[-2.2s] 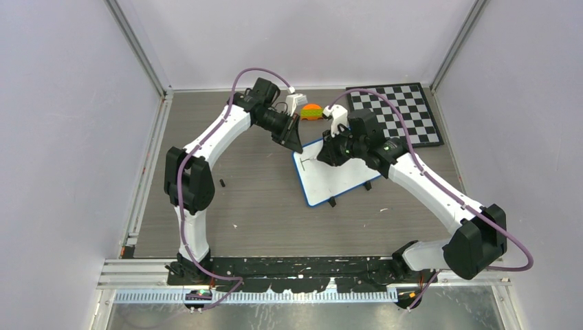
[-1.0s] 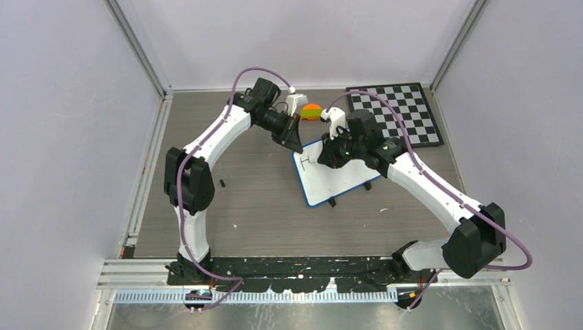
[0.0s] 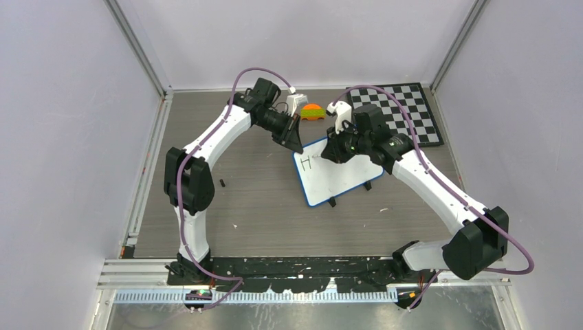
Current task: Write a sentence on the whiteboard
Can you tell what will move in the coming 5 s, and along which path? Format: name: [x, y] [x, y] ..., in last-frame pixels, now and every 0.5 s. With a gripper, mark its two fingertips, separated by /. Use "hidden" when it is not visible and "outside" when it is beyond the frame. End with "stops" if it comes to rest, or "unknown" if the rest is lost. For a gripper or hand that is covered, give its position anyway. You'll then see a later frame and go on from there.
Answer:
robot's right gripper: [323, 155]/[325, 153] [322, 156]/[324, 155] [322, 158]/[324, 157] [327, 161]/[329, 159] [328, 155]/[330, 154] [324, 155]/[326, 153] [324, 155]/[326, 153] [328, 156]/[330, 155] [331, 151]/[333, 149] [330, 151]/[332, 150] [331, 164]/[333, 162]

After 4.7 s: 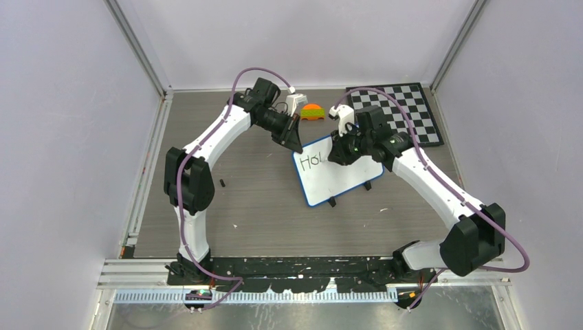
white marker pen: [332, 160] [332, 162] [332, 154] [337, 151] [334, 156] [338, 155] [339, 155] stops
robot's right gripper: [331, 158]/[333, 157] [331, 161]/[333, 159] [330, 152]/[332, 151] [336, 149]/[338, 148] [330, 156]/[332, 154] [338, 153]/[340, 151] [337, 154]/[339, 153] [341, 148]/[343, 147] [336, 150]/[338, 149] [337, 155]/[339, 154] [342, 154]/[344, 152]

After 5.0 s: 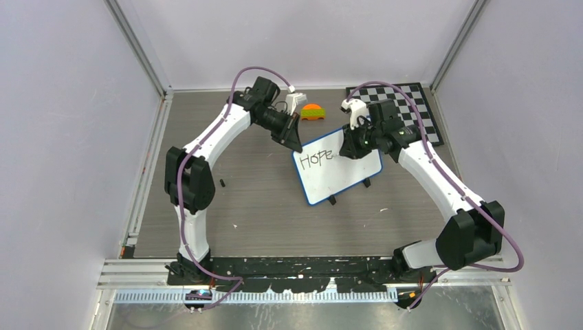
white marker pen: [343, 154] [349, 148] [355, 145] [355, 145] [359, 146] [358, 150] [355, 147] [352, 148] [353, 153] [353, 160] [352, 155]
robot's left gripper: [302, 150]/[303, 151] [299, 141]/[307, 149] [291, 141]/[301, 147] [308, 147]/[312, 149] [313, 148]/[314, 149] stops
robot's right gripper: [342, 153]/[344, 152] [348, 146]/[351, 145] [356, 144]/[358, 144] [352, 146]/[354, 145] [360, 147]/[362, 146] [359, 148]/[361, 148] [356, 146]/[358, 145] [352, 147]/[353, 146] [353, 152]/[355, 151] [353, 161]/[355, 160] [351, 153]/[353, 153]

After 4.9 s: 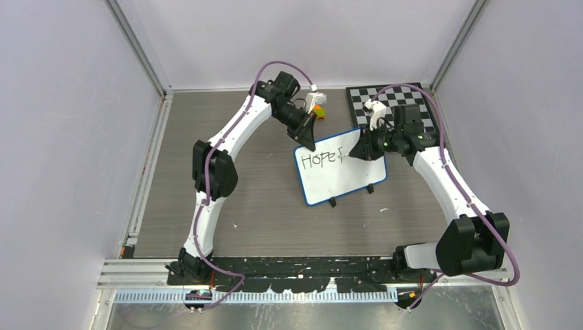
white marker pen: [352, 155] [352, 154] [357, 152] [359, 149] [359, 150] [360, 150] [361, 149] [360, 149] [361, 146] [362, 150] [363, 152]
robot's right gripper: [351, 154]/[353, 153] [352, 153]/[354, 152] [358, 151]/[360, 150] [359, 147]/[361, 146] [359, 148]/[361, 147] [361, 150]/[363, 149] [362, 148]/[364, 147] [358, 148]/[360, 147] [361, 145]/[363, 144] [362, 146]/[365, 145] [363, 152]/[365, 151]

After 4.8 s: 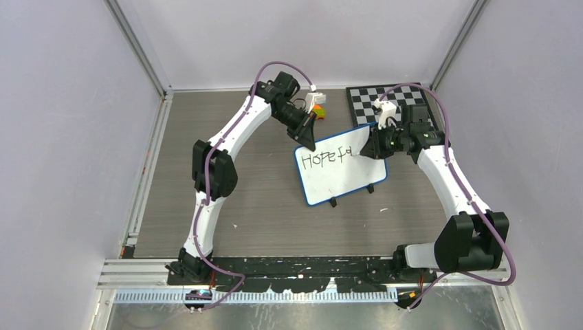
white marker pen: [363, 154] [365, 148] [364, 145] [360, 148] [343, 159] [353, 157] [371, 150] stops
robot's left gripper: [315, 150]/[316, 150] [315, 150]/[316, 150] [315, 150]/[317, 151] [300, 139]/[308, 144] [283, 141]/[292, 145] [288, 150]/[296, 154] [308, 149]/[315, 155] [319, 156]/[320, 157] stops
robot's right gripper: [362, 153]/[365, 152] [366, 143]/[368, 143] [365, 144]/[367, 144] [360, 147]/[362, 146] [342, 157]/[343, 156] [343, 162]/[345, 160] [377, 146]/[379, 145] stops

